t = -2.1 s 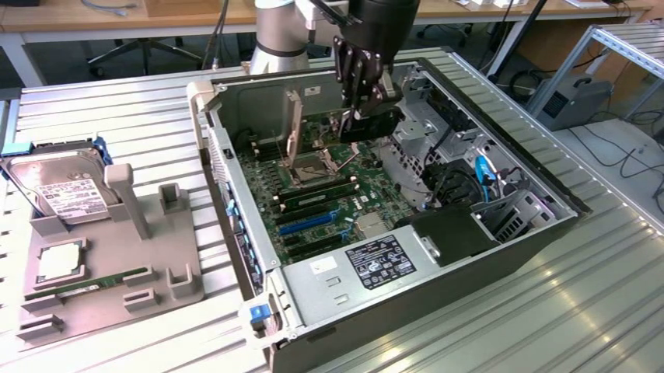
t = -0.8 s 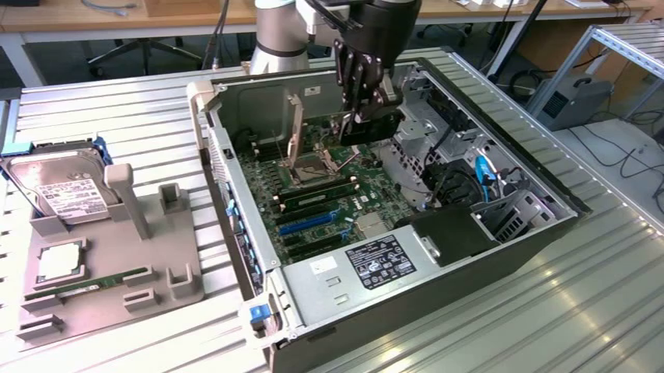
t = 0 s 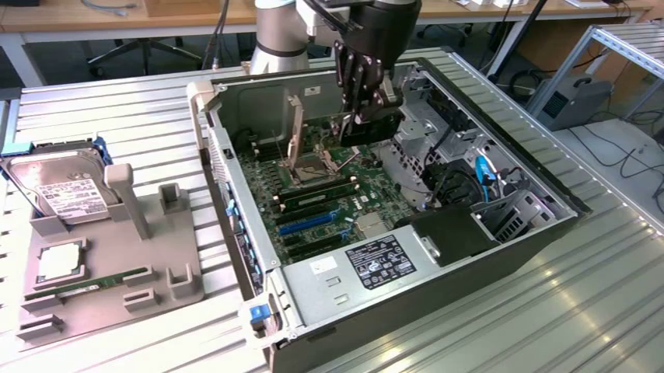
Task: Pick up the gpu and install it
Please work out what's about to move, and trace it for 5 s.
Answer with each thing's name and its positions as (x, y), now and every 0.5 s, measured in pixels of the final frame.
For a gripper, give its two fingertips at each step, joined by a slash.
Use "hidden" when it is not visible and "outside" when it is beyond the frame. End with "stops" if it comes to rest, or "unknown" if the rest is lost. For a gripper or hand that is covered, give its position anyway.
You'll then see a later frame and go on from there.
graphics card: (343, 134) (343, 134) (343, 135) (343, 139) (342, 141) (340, 142) (340, 143) (339, 143) stops
gripper: (372, 119)/(367, 113) (372, 120)/(367, 114) (372, 121)/(367, 115) (372, 125)/(367, 119) (371, 127)/(366, 121) (369, 128)/(365, 122) (369, 129)/(364, 123) (368, 130)/(364, 124) stops

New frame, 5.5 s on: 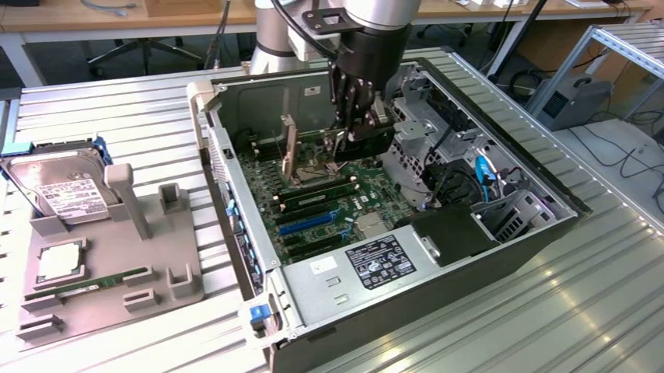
gripper: (365, 137)/(361, 131) (365, 138)/(361, 132) (365, 140)/(361, 134) (365, 142)/(361, 136) (365, 143)/(361, 137) (364, 144)/(360, 138) (364, 145)/(360, 139) (364, 147)/(360, 140) stops

